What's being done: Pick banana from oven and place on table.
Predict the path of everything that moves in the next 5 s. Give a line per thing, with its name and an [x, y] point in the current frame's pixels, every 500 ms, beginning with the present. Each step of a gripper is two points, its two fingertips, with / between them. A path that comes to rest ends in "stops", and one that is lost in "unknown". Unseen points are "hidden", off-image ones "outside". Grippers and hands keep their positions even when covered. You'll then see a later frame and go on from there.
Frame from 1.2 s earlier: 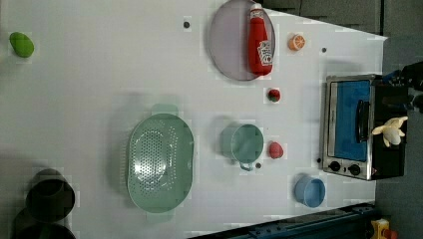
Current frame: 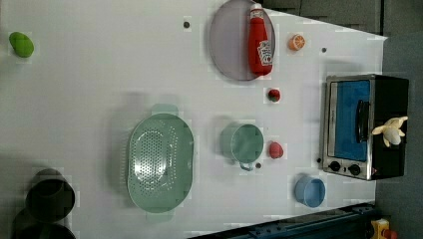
peeled plush banana: [391, 131] [391, 131] [390, 131] [390, 131] [391, 121] hidden hidden [336, 81] [318, 104] [298, 127] [290, 123]
robot gripper: outside [401, 119]/[410, 142] [396, 120]/[405, 141] [384, 127]/[388, 132] [382, 120]/[383, 123] outside outside [323, 86]/[325, 89] [307, 108]/[308, 111] [291, 130]/[292, 133] outside

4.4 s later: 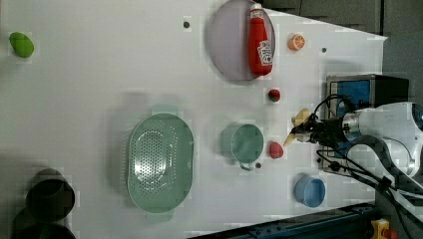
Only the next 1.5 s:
peeled plush banana: [299, 127] [291, 124] [283, 121] [276, 118]

